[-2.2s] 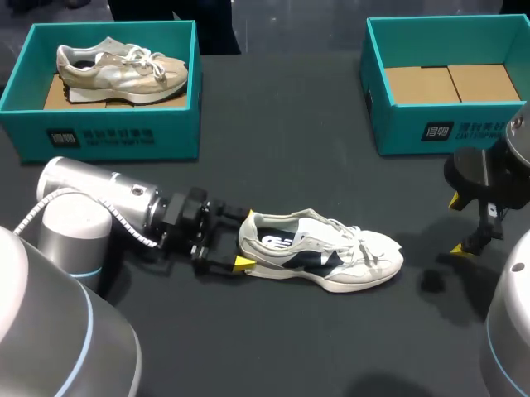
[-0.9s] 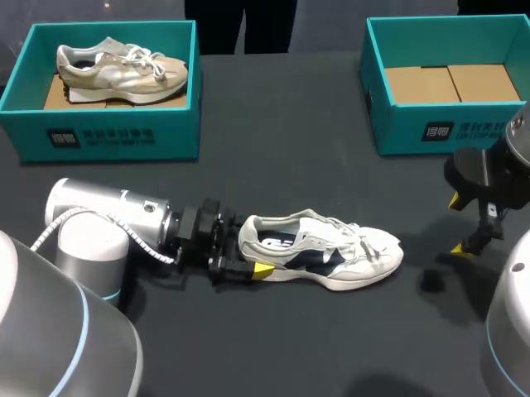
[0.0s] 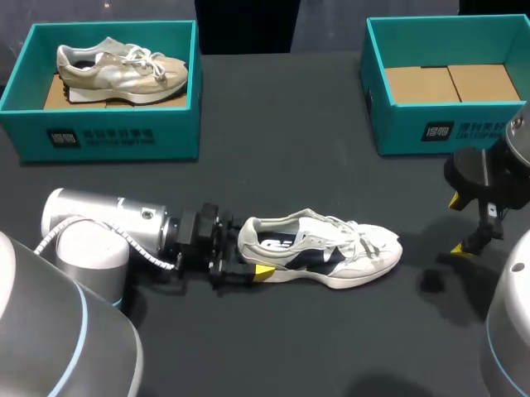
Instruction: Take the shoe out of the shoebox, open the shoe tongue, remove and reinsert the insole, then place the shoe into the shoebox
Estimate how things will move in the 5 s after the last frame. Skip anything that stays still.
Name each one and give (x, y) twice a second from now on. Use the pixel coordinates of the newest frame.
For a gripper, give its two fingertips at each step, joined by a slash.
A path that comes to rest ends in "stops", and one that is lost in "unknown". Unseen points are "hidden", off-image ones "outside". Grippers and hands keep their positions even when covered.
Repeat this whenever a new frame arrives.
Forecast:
robot's right gripper: (456, 255)/(454, 214) (435, 240)/(446, 204) (383, 229)/(406, 194) (353, 244)/(391, 217) (322, 239)/(364, 213) (287, 238)/(334, 219) (275, 240)/(321, 223) (278, 239)/(324, 224) (281, 240)/(327, 226) (289, 240)/(331, 228) (309, 239)/(330, 232)

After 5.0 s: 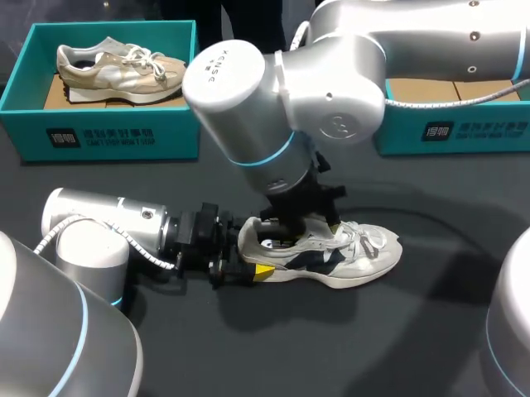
robot's right gripper: (309, 239)/(330, 232) (326, 229)/(328, 228) (343, 216)/(344, 215) (354, 220)/(355, 219) (375, 231)/(381, 226) (387, 232)/(402, 220) (363, 197)/(374, 183) (322, 191)/(322, 191) (303, 196)/(303, 196) (287, 217)/(287, 217) (282, 224)/(282, 224)

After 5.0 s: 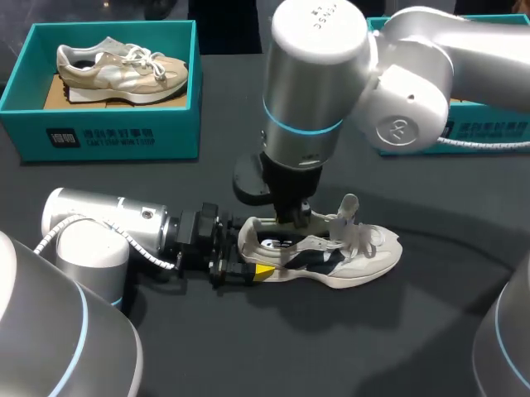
black insole with blue edge: (318, 251) (318, 251) (318, 251) (318, 251) (318, 251) (319, 251) (319, 250) (320, 247) (318, 241) (298, 233) (294, 231)
robot's right gripper: (282, 224)/(282, 224) (283, 240)/(283, 239) (299, 244)/(299, 244) (310, 255)/(308, 238) (309, 260)/(307, 247) (309, 253)/(309, 249) (311, 250)/(311, 249) (317, 243)/(317, 241) (318, 229)/(318, 228) (297, 221)/(297, 219) (285, 221)/(282, 213)

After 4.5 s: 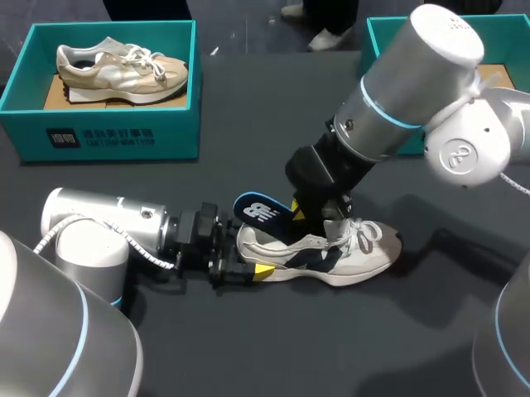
black insole with blue edge: (298, 233) (294, 231) (293, 231) (293, 231) (293, 231) (293, 230) (290, 227) (280, 217) (271, 202) (272, 177) (287, 178)
robot's right gripper: (297, 221)/(297, 219) (285, 221)/(282, 213) (289, 221)/(285, 208) (287, 222)/(281, 206) (285, 225)/(278, 212) (281, 225)/(275, 215) (274, 230)/(270, 224) (262, 224)/(261, 222) (249, 210)/(248, 209) (251, 172)/(249, 170) (264, 164)/(262, 162)

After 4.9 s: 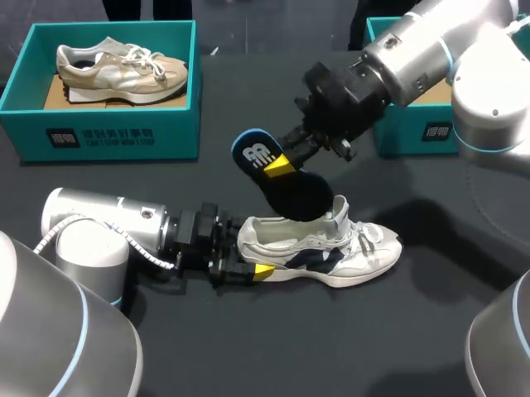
black insole with blue edge: (285, 178) (294, 178) (303, 178) (312, 180) (319, 186) (323, 190) (324, 192) stops
robot's left gripper: (275, 237)/(273, 269) (275, 237)/(273, 269) (275, 237)/(273, 269) (275, 237)/(273, 269) (275, 237)/(273, 269) (275, 237)/(273, 269) (273, 235)/(270, 272) (259, 231)/(254, 268) (255, 228)/(251, 265) (250, 219)/(246, 255) (250, 214)/(245, 252)
robot's right gripper: (265, 176)/(264, 174) (285, 147)/(284, 145) (292, 140)/(290, 138) (297, 156)/(296, 154) (304, 161)/(304, 159) (307, 167)/(307, 165) (310, 170)/(310, 168) stops

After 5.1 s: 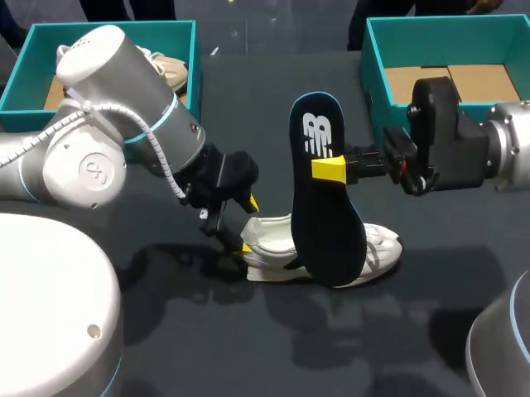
white and navy sneaker: (319, 249) (319, 249) (319, 249) (319, 249) (319, 249) (315, 245) (309, 240) (303, 234) (298, 234) (291, 240) (287, 241)
robot's left gripper: (252, 215)/(248, 253) (261, 206)/(258, 243) (269, 205)/(266, 241) (292, 194)/(292, 230) (306, 216)/(306, 237) (305, 230)/(305, 231) (300, 217)/(299, 218) (300, 212)/(299, 213) (297, 210)/(296, 211) (299, 218)/(297, 218) (295, 222)/(293, 222)

